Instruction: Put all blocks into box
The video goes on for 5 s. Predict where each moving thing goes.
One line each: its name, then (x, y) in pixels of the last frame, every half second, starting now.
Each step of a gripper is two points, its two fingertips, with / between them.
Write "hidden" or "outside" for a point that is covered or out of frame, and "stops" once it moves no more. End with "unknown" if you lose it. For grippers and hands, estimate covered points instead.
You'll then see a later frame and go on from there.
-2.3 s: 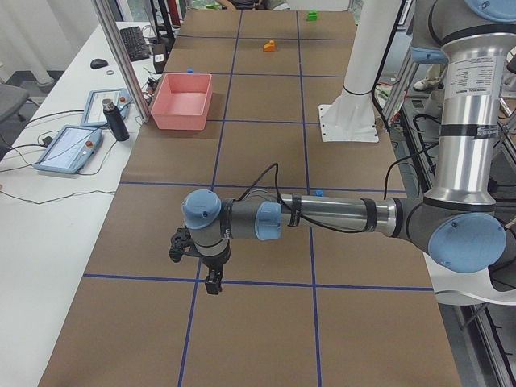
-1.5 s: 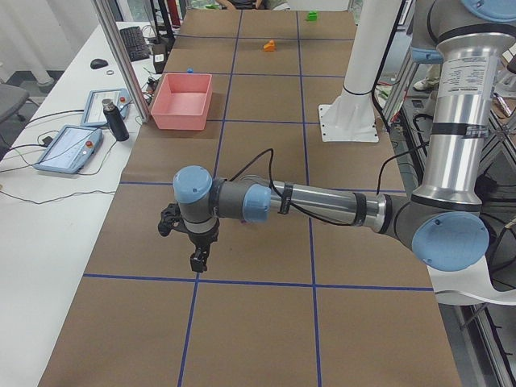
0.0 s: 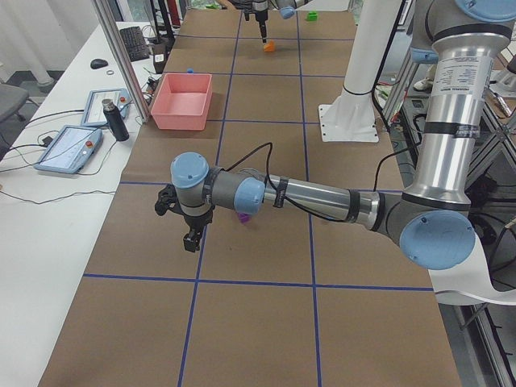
orange block: (269, 46) (270, 47) (270, 48) (266, 45) (259, 38) (252, 31) (242, 28) (233, 26) (226, 24) (220, 23) (215, 27)
robot's left gripper: (197, 249)/(209, 224) (197, 245)/(209, 220) (197, 243)/(209, 218) (198, 238)/(209, 213) (198, 230)/(210, 205) (206, 218)/(221, 198) (222, 219)/(240, 202) (233, 217)/(250, 203) (235, 215)/(252, 202) stops
robot's right gripper: (265, 44)/(263, 37) (269, 48)/(267, 42) (272, 51)/(270, 45) (272, 48)/(271, 46) (268, 35)/(267, 33) (254, 33)/(254, 31) (241, 30)/(241, 29) (235, 28)/(235, 27) (227, 26)/(227, 25) (222, 26)/(222, 26) (216, 29)/(217, 28)

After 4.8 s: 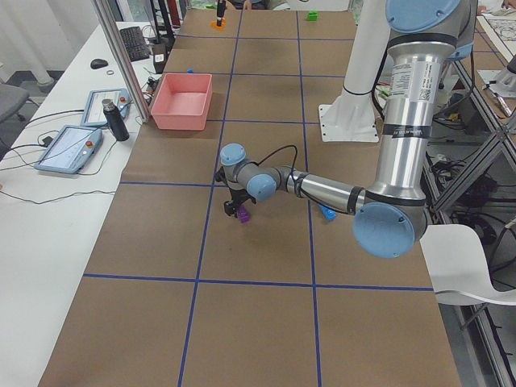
orange block: (218, 24) (211, 31) (204, 38) (198, 45) (192, 65) (193, 86) (196, 97) (197, 100) stops
purple block: (242, 212) (243, 205) (245, 198) (246, 190) (240, 177) (234, 159) (222, 135) (204, 109) (187, 85) (185, 88) (182, 92)
robot's left gripper: (236, 217)/(253, 204) (236, 218)/(252, 206) (240, 212)/(247, 207) (242, 194)/(248, 189) (237, 182)/(243, 177) (230, 168)/(236, 162) (223, 134)/(228, 128) (205, 99)/(208, 92) (188, 90)/(190, 84) (182, 94)/(184, 88) (182, 99)/(184, 94)
robot's right gripper: (219, 27)/(220, 27) (213, 30)/(214, 29) (208, 33)/(209, 32) (199, 48)/(200, 47) (190, 69)/(191, 67) (192, 80)/(193, 78) (187, 69)/(192, 62) (193, 60)/(195, 52) (192, 61)/(194, 51) (189, 65)/(191, 55) (185, 70)/(187, 61)

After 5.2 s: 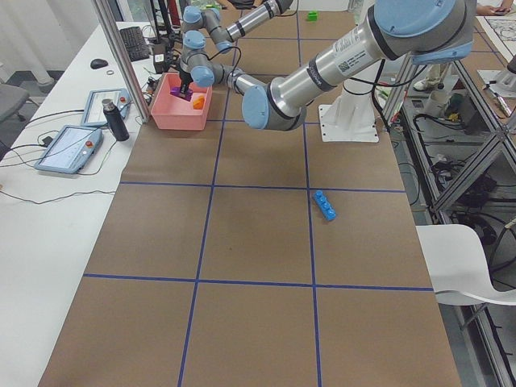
purple block: (181, 94) (183, 99) (185, 105) (186, 111) stops
small blue block: hidden hidden hidden hidden hidden hidden hidden (175, 89) (172, 98) (169, 108) (168, 113)
robot's left gripper: (183, 99)/(185, 94) (181, 99)/(182, 94) (183, 100)/(186, 88) (184, 94)/(187, 80) (191, 83)/(194, 69) (199, 101)/(204, 87) (218, 122)/(222, 106) (248, 137)/(252, 121) (275, 155)/(281, 140) (292, 164)/(300, 149) (304, 172)/(313, 159)
robot's right gripper: (187, 74)/(188, 64) (191, 79)/(192, 69) (192, 78)/(192, 73) (183, 66)/(184, 63) (172, 46)/(173, 44) (168, 52)/(169, 49) (171, 77)/(171, 74) (175, 88)/(175, 83) (174, 81)/(176, 72) (189, 59)/(192, 51) (218, 46)/(221, 39)

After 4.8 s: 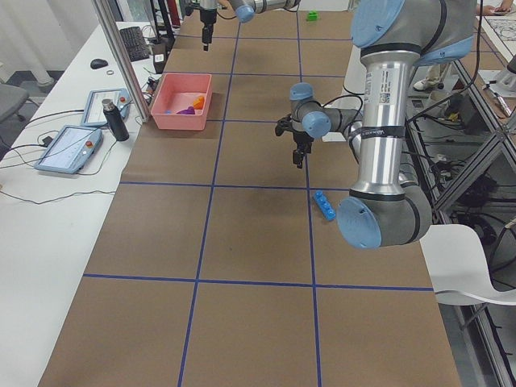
long blue block: (324, 206) (324, 206) (324, 206) (324, 206) (324, 206) (325, 206) (325, 206) (326, 206) (326, 200) (325, 183) (319, 168)
robot's left gripper: (299, 168)/(308, 154) (311, 178)/(320, 165) (317, 188)/(326, 175) (316, 197)/(327, 185) (317, 201)/(328, 190) (317, 203)/(328, 192) (317, 204)/(329, 193) (319, 205)/(328, 196) (321, 202)/(326, 198) (321, 191)/(326, 186) (314, 169)/(319, 164)
robot's right gripper: (206, 52)/(209, 45) (232, 39)/(234, 32) (245, 34)/(245, 26) (249, 33)/(249, 25) (250, 33)/(250, 24) (254, 32)/(254, 24) (257, 31)/(256, 23) (257, 31)/(257, 23) (257, 30)/(257, 22) (257, 29)/(256, 21) (267, 25)/(265, 17)

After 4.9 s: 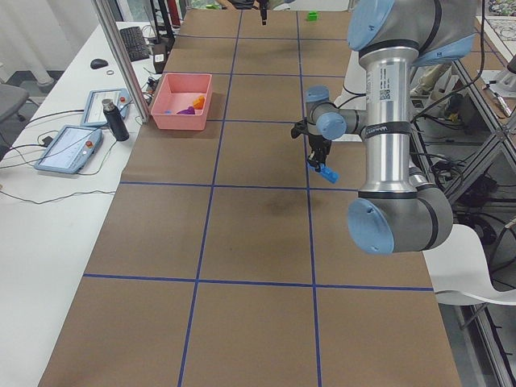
long blue block: (323, 169) (295, 157) (269, 139) (243, 121) (226, 104) (218, 94) (213, 89) (208, 84) (199, 80) (191, 80) (187, 91)
green block: (311, 16) (311, 16) (311, 16) (311, 16) (311, 16) (311, 16) (311, 16) (311, 15) (307, 11) (304, 7) hidden
robot's left gripper: (318, 172)/(322, 167) (290, 158)/(293, 152) (262, 142)/(265, 136) (236, 123)/(239, 116) (221, 105)/(223, 98) (216, 98)/(218, 91) (214, 95)/(217, 89) (205, 87)/(207, 81) (199, 80)/(200, 74) (187, 83)/(188, 76) (184, 91)/(184, 85)
robot's right gripper: (265, 26)/(263, 17) (276, 21)/(274, 12) (285, 14)/(281, 6) (296, 13)/(293, 7) (305, 16)/(302, 10) (309, 18)/(306, 12) (311, 19)/(308, 13) (313, 20)/(310, 14) (311, 18)/(310, 16) (299, 5)/(298, 3) outside

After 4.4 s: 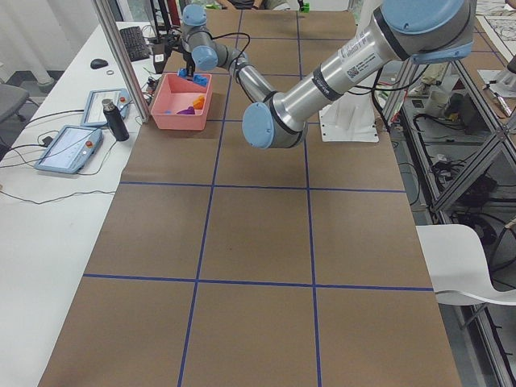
long blue block: (193, 77) (188, 88) (183, 99) (180, 104) (178, 105) (177, 106) (177, 106) hidden hidden hidden hidden
green block: (304, 7) hidden hidden hidden (214, 4) (208, 24) (197, 56) hidden hidden hidden hidden
robot's left gripper: (190, 81)/(191, 75) (183, 89)/(183, 83) (186, 94)/(186, 85) (181, 96)/(179, 80) (161, 102)/(158, 84) (144, 117)/(145, 99) (145, 135)/(147, 117) (146, 143)/(149, 125) (152, 155)/(156, 137) (169, 170)/(176, 154) (193, 194)/(202, 175)
robot's right gripper: (304, 11)/(303, 8) outside outside outside outside (208, 24)/(207, 21) (197, 59)/(197, 55) (191, 72)/(191, 68) (191, 69)/(193, 60) (211, 46)/(212, 36) (238, 27)/(237, 18)

